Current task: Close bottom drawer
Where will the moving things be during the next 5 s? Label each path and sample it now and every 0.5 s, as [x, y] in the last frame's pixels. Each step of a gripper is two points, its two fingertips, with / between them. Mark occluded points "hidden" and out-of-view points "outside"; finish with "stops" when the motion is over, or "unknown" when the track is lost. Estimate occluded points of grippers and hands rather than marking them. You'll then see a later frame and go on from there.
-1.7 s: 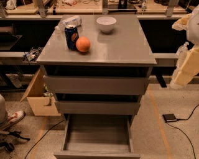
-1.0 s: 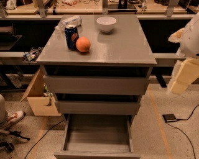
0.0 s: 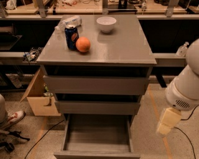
robot gripper with yellow fingers: [166, 92]/[160, 134] [163, 102]/[156, 142] [160, 113]/[152, 149] [157, 123]/[147, 155] [150, 135]/[140, 157] [146, 145]/[135, 158] [144, 150]/[133, 158] outside outside outside outside

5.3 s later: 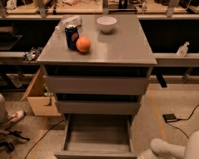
gray bottom drawer: [97, 136] [97, 136] [97, 135] [97, 134] [97, 133] [97, 131] [97, 129] [98, 127] [98, 125] [98, 123] [98, 122]
robot gripper with yellow fingers: outside outside outside [123, 158]/[123, 158] [121, 158]/[122, 158] [119, 156]/[120, 158] [115, 151]/[116, 153] [111, 145]/[113, 148] [109, 141]/[110, 144] [108, 138]/[109, 140] [107, 134]/[108, 137]

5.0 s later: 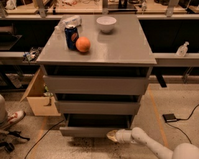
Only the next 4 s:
gray bottom drawer: [98, 122] [98, 120] [98, 119] [98, 118] [98, 116] stops
robot gripper with yellow fingers: [107, 134]/[108, 137] [105, 131]/[105, 133] [103, 128]/[104, 130] [102, 126]/[103, 128] [102, 124]/[102, 125] [101, 123]/[102, 125] [100, 123]/[101, 125] [103, 125]/[104, 127] [110, 132]/[111, 134]

